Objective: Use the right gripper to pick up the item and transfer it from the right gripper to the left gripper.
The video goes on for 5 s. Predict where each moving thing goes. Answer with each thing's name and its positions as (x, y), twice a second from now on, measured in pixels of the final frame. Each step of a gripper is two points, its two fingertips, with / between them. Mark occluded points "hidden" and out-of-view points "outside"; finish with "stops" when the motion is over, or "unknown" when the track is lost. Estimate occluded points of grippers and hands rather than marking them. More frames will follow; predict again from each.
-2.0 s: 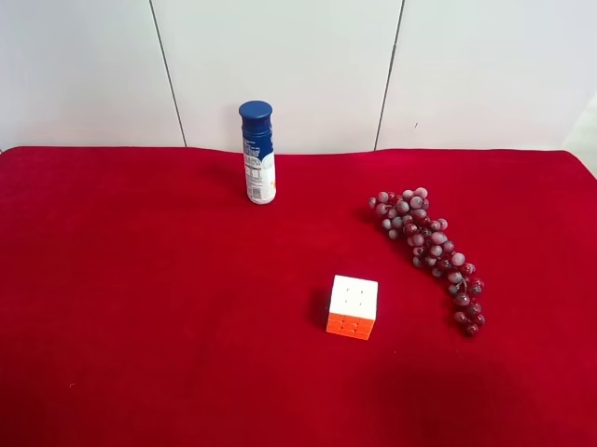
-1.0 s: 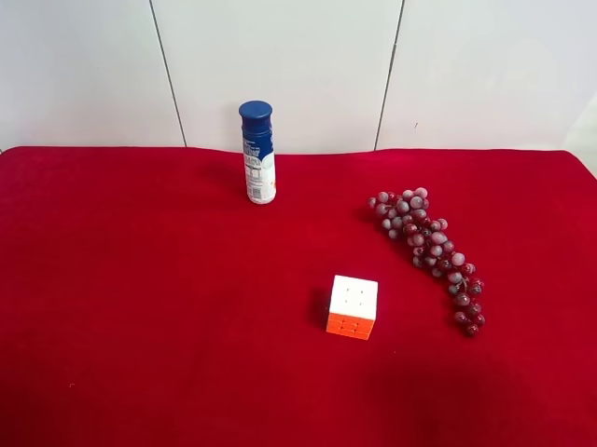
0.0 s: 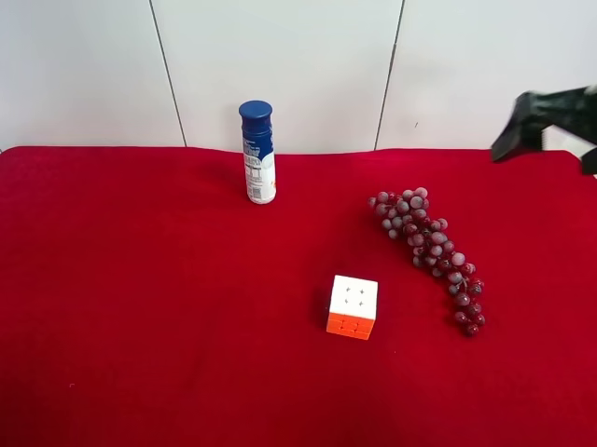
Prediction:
bunch of red grapes: (430, 246) (430, 246) (429, 246) (428, 246) (423, 251) (421, 251) (374, 212) (314, 157) (289, 127) (293, 121) (296, 116)
right gripper: (494, 159)/(585, 172) (422, 209)/(492, 215) (385, 232)/(448, 232) (379, 241)/(438, 239) (396, 244)/(411, 243) (397, 244)/(411, 243) (363, 186)/(373, 190) (314, 121)/(320, 130) (292, 82)/(296, 92) (295, 75)/(299, 85) (298, 68)/(302, 78)

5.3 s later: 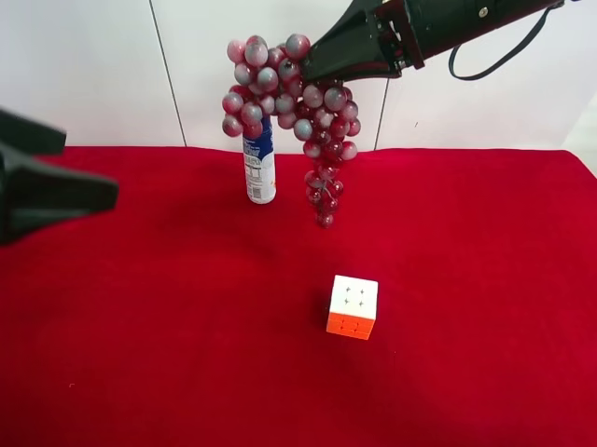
bunch of red grapes: (298, 113) (306, 121) (306, 121) (308, 123) (313, 131) (312, 135) (315, 135) (321, 135) (321, 137) stops
left gripper: (117, 194)/(65, 141) (166, 131)/(113, 78) (259, 128)/(201, 69) (313, 144)/(257, 84) (351, 142)/(305, 95) (361, 130)/(328, 101) (359, 125)/(331, 101) (356, 118)/(330, 96) (352, 117)/(326, 96) stops
right gripper: (300, 64)/(304, 75) (305, 73)/(309, 83) (305, 73)/(309, 83) (305, 74)/(308, 85) (302, 78)/(306, 88) (302, 78)/(306, 89) (303, 73)/(310, 86) (306, 61)/(317, 78) (303, 51)/(329, 76) (304, 63)/(341, 87) (328, 74)/(376, 87)

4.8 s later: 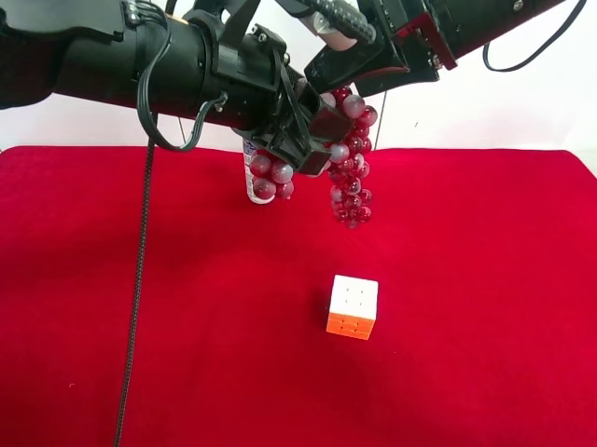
bunch of red grapes: (321, 144) (317, 133) (318, 135) (318, 137) (319, 139) (256, 153) (194, 168) (159, 186) (161, 207) (162, 229) (149, 252)
left gripper: (352, 125)/(327, 102) (347, 116)/(323, 95) (348, 117)/(323, 96) (348, 118)/(324, 97) (349, 119)/(325, 98) (283, 136)/(266, 118) (216, 152)/(207, 138) (179, 172)/(174, 160) (178, 197)/(174, 184) (177, 221)/(174, 208) (188, 233)/(166, 221)
right gripper: (307, 76)/(348, 96) (358, 70)/(414, 75) outside outside outside outside outside outside outside outside outside

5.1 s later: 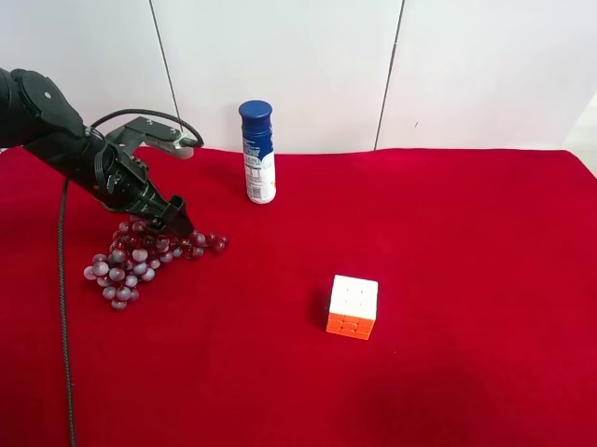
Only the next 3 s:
left gripper: (189, 235)/(165, 223) (189, 237)/(165, 225) (161, 229)/(139, 218) outside outside outside outside

